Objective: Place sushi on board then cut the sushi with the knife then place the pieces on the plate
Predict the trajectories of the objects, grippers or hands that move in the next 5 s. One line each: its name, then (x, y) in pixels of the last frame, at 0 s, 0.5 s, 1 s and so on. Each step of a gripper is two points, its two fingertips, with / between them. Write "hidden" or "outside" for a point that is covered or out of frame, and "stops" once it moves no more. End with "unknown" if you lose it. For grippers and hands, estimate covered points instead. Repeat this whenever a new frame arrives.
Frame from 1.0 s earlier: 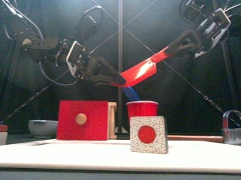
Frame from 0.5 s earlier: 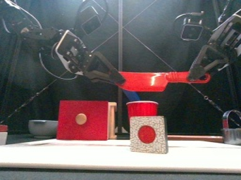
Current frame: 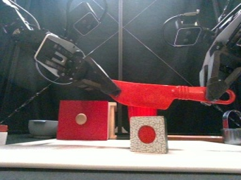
red plastic knife: (166, 95) (170, 101) (172, 103) (172, 107) (172, 128) (170, 114) (170, 101) (171, 104) (171, 110) (171, 122) (170, 95)
left gripper: (119, 94)/(117, 92) (124, 105)/(123, 103) (125, 108)/(124, 106) (125, 115)/(124, 112) (122, 133)/(122, 130) (122, 118)/(121, 116) (119, 107)/(119, 104) (119, 110)/(118, 107) (118, 116)/(117, 113) (117, 129)/(117, 126) (119, 99)/(118, 96)
right gripper: (211, 100)/(207, 96) (220, 103)/(214, 100) (223, 101)/(217, 99) (223, 106)/(217, 103) (223, 130)/(216, 127) (218, 116)/(212, 112) (224, 103)/(217, 100) (227, 107)/(220, 104) (228, 112)/(220, 109) (228, 124)/(221, 121) (226, 99)/(219, 96)

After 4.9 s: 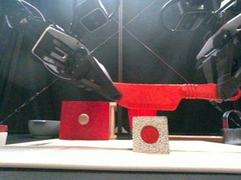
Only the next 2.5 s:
red plastic knife: (169, 95) (171, 97) (172, 103) (173, 116) (171, 116) (169, 92)
left gripper: (120, 98)/(119, 96) (114, 101)/(114, 98) (113, 107)/(113, 104) (112, 121)/(112, 118) (111, 120)/(111, 117) (113, 92)/(112, 89)
right gripper: (224, 99)/(217, 96) (236, 100)/(227, 97) (239, 107)/(230, 104) (240, 121)/(231, 117) (237, 122)/(229, 118) (231, 102)/(223, 99)

